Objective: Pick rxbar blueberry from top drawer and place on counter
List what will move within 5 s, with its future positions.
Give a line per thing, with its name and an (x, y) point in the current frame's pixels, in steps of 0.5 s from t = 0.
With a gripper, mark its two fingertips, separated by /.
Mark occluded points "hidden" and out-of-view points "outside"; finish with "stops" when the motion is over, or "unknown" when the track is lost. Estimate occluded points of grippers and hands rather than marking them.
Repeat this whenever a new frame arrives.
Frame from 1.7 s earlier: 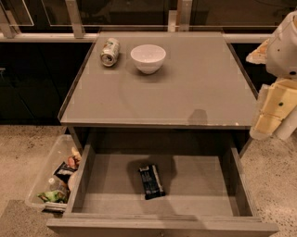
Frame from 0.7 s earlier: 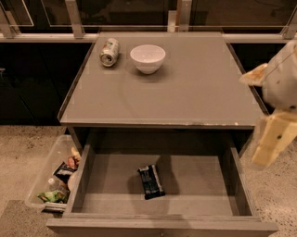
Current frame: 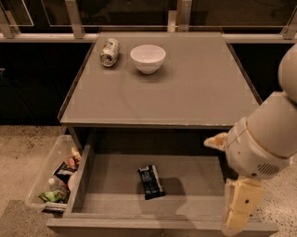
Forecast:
robot gripper with yellow fingers: (229, 232)/(205, 143) (201, 235)/(172, 152) (185, 235)/(158, 156) (166, 235)/(146, 160) (127, 235)/(116, 168) (124, 235)/(119, 162) (122, 235)/(121, 156) (114, 220)/(118, 145) (115, 218)/(119, 145) (116, 220)/(121, 148) (117, 225)/(127, 158)

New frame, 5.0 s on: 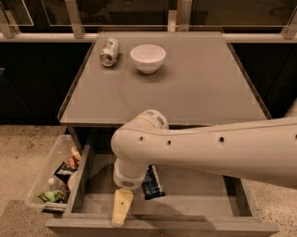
robot gripper with yellow fingers: (117, 225)/(127, 158) (126, 209)/(136, 147) (135, 194)/(144, 136) (136, 195)/(145, 137) (132, 204)/(138, 148) (130, 213)/(132, 158) (136, 215)/(137, 161) (138, 214)/(140, 161) (140, 214)/(145, 162) (141, 214)/(148, 163) (141, 214)/(148, 164)

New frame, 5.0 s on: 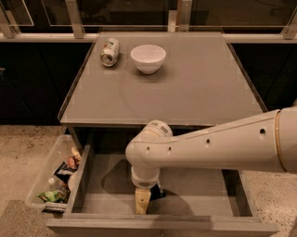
dark blue snack bar: (152, 183) (153, 188) (155, 192) (157, 188) (154, 175) (146, 155) (138, 135) (140, 122) (136, 107) (134, 108) (131, 108)
robot gripper with yellow fingers: (141, 214)/(148, 164) (142, 204)/(147, 172) (142, 193)/(146, 181) (142, 186)/(144, 180) (137, 174)/(139, 169) (129, 151)/(131, 146) (121, 129)/(123, 123) (120, 117)/(123, 111) (116, 101)/(119, 96) (114, 104)/(117, 98) (112, 106)/(114, 100)

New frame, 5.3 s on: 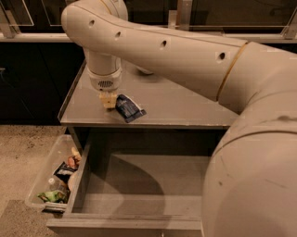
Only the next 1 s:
robot gripper with yellow fingers: (110, 108)/(113, 102) (110, 109)/(113, 99) (110, 114)/(112, 90)

